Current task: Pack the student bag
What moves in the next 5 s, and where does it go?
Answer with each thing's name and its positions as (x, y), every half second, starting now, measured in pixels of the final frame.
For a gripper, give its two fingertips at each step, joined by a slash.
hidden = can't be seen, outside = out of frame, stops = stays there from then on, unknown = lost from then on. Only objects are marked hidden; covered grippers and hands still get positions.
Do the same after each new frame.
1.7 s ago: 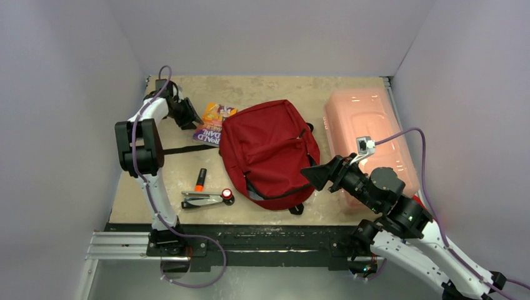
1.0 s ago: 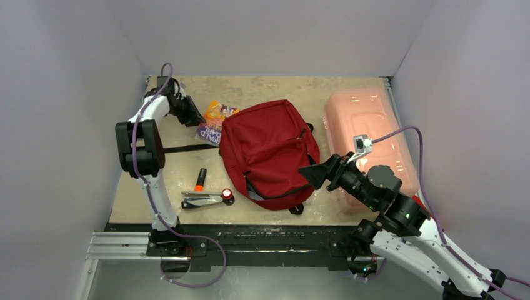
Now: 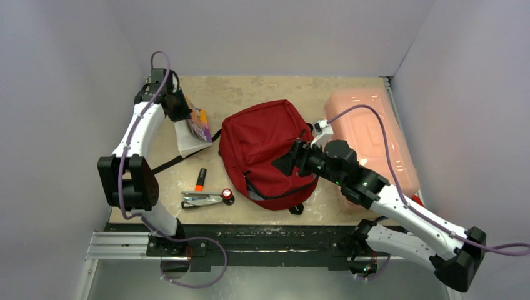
orange and purple paperback book: (195, 131) (202, 134) (212, 141) (220, 150) (222, 155) (220, 155) (218, 152) (223, 145) (246, 138) (249, 137) (253, 128)
robot's left gripper: (190, 117)/(191, 116) (190, 121)/(191, 120) (204, 127)/(205, 126) (214, 144)/(214, 143) (216, 148)/(217, 147) (216, 147)/(216, 147) (213, 152)/(215, 151) (201, 164)/(216, 154) (234, 166)/(240, 160) (245, 162)/(248, 159) (239, 162)/(248, 154)
robot's right gripper: (273, 162)/(287, 160) (237, 138)/(251, 140) (227, 135)/(240, 141) (232, 149)/(242, 157) (230, 159)/(239, 165) (226, 161)/(235, 166) (233, 165)/(233, 165) (240, 153)/(240, 153) (258, 148)/(259, 148) (253, 150)/(259, 152) (259, 145)/(261, 145)

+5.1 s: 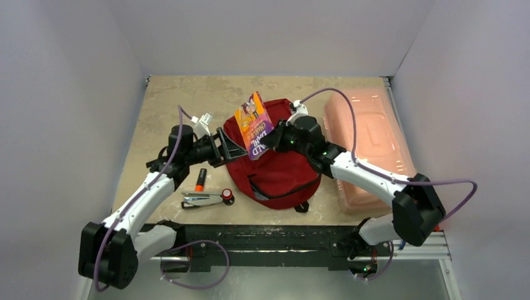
orange and purple paperback book: (254, 126) (247, 114) (238, 120) (237, 122) (238, 123) (238, 123) (235, 125) (293, 116) (344, 135) (353, 140) (356, 143)
robot's left gripper: (237, 158)/(247, 152) (234, 141)/(240, 139) (229, 132)/(232, 130) (230, 129)/(230, 128) (232, 130)/(231, 130) (232, 128)/(232, 128) (232, 133)/(231, 131) (224, 159)/(232, 154) (254, 181)/(271, 191) (286, 171)/(300, 190) (286, 176)/(292, 183)
robot's right gripper: (262, 140)/(264, 140) (260, 132)/(261, 132) (253, 138)/(253, 138) (253, 140)/(253, 141) (247, 146)/(246, 150) (250, 141)/(249, 144) (246, 135)/(246, 136) (297, 126)/(298, 127) (344, 149)/(346, 150) (356, 154)/(357, 155) (356, 156)/(358, 156)

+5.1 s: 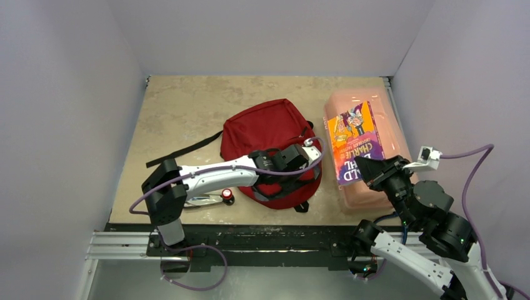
orange and purple paperback book: (356, 143) (323, 166) (300, 182) (293, 169) (282, 154) (273, 142) (270, 138) (270, 138) hidden hidden hidden
robot's left gripper: (287, 176)/(290, 180) (277, 149)/(278, 150) (274, 132)/(275, 133) (277, 141)/(278, 141) (276, 145)/(277, 146) (275, 147)/(275, 148) (274, 146)/(275, 147) (275, 147)/(276, 148) stops
robot's right gripper: (356, 156)/(358, 157) (330, 176)/(331, 176) (309, 202)/(311, 203) (300, 169)/(300, 170) (281, 156)/(282, 158) (278, 146)/(278, 148) (270, 135)/(279, 149) (274, 156)/(284, 169) (276, 156)/(277, 158) (281, 155)/(289, 158) (306, 170)/(319, 171)

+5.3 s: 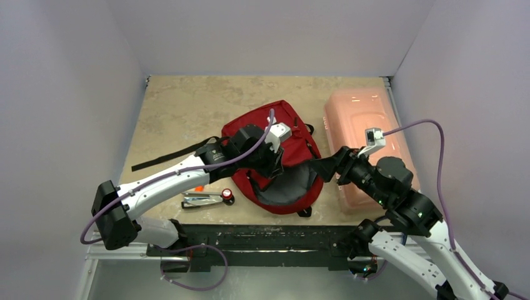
red backpack: (272, 157) (274, 157) (274, 157) (274, 157) (274, 157) (274, 157) (274, 157) (271, 155) (261, 154) stops
robot's left gripper: (279, 167)/(283, 170) (247, 161)/(263, 174) (213, 160)/(235, 166) (213, 156)/(235, 162) (215, 158)/(237, 165) (213, 167)/(233, 157) (236, 172)/(244, 161) (238, 154)/(238, 154) (223, 143)/(224, 142) (227, 144)/(227, 143) (229, 143)/(229, 142)
robot's right gripper: (310, 161)/(325, 160) (291, 158)/(307, 157) (252, 180)/(265, 180) (251, 177)/(256, 180) (255, 176)/(255, 176) (251, 170)/(251, 170) (245, 170)/(245, 170) (255, 184)/(255, 184) (278, 185)/(278, 185) (243, 175)/(257, 173) (234, 184)/(237, 184)

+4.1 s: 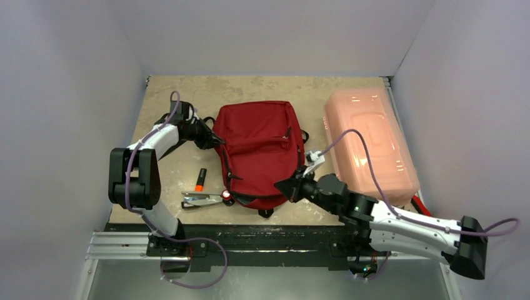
robot's left gripper: (224, 143)/(224, 142) (227, 144)/(228, 143) (229, 143)/(229, 142) (229, 142)/(230, 141) (229, 142)/(230, 141) (229, 142)/(230, 142) (227, 144)/(229, 140) (220, 162)/(229, 152) (231, 190)/(241, 177) (239, 178)/(240, 177) (229, 168)/(230, 167)
robot's right gripper: (274, 185)/(275, 184) (239, 176)/(253, 173) (233, 184)/(237, 183) (236, 182)/(237, 182) (237, 181)/(239, 181) (235, 189)/(235, 189) (255, 207)/(255, 207) (249, 191)/(249, 191) (250, 191)/(250, 191) (270, 190)/(270, 190) (301, 181)/(301, 181)

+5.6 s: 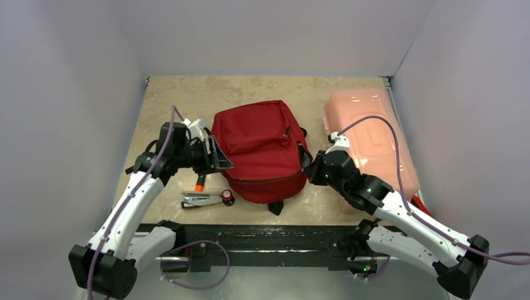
red backpack: (260, 152) (261, 153) (261, 153) (261, 153) (261, 154) (260, 155) (256, 157) (257, 157) (259, 156) (265, 155) (272, 155)
robot's left gripper: (223, 169)/(233, 165) (272, 166)/(284, 177) (286, 168)/(296, 177) (288, 174)/(289, 174) (281, 171)/(291, 182) (285, 176)/(294, 185) (271, 178)/(272, 179) (275, 176)/(275, 177) (276, 174)/(276, 175) (281, 178)/(291, 187) (281, 161)/(295, 170)
robot's right gripper: (305, 170)/(305, 170) (304, 172)/(304, 172) (303, 173)/(303, 173) (304, 172)/(304, 172) (303, 169)/(303, 169) (303, 170)/(303, 170) (305, 166)/(305, 166) (307, 151)/(307, 151) (306, 146)/(306, 146) (321, 135)/(321, 135) (319, 147)/(319, 147)

